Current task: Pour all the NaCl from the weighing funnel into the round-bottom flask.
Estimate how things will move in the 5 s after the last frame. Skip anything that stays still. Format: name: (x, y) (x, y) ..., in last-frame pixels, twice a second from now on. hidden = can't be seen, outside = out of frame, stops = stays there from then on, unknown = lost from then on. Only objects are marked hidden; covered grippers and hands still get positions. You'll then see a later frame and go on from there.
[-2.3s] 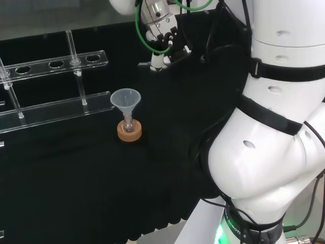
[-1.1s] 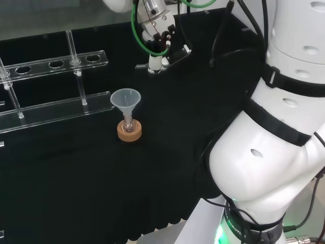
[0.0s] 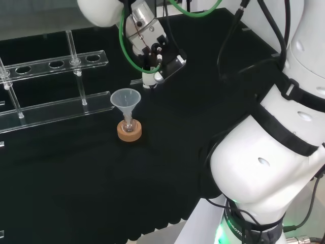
glass weighing funnel: (150, 78) (149, 80) (149, 81) (149, 82) (147, 83) (146, 83) (145, 84) (145, 84) (144, 85) stops
robot's hand: (157, 86) (156, 89) (156, 89) (156, 89) (155, 88) (153, 89) stops

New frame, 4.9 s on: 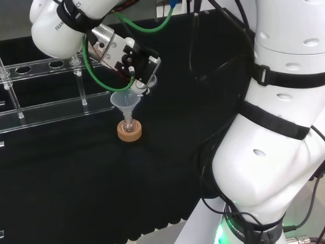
robot's hand: (151, 88) (151, 87) (151, 87) (151, 86) (150, 86) (149, 86) (147, 86) (146, 86) stops

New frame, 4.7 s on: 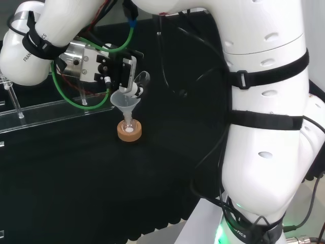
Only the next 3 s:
glass weighing funnel: (137, 86) (136, 85) (138, 85) (138, 85) (139, 84) (141, 81) (145, 76)
robot's hand: (146, 84) (145, 83) (146, 83) (146, 82) (148, 83) (150, 82) (152, 80)

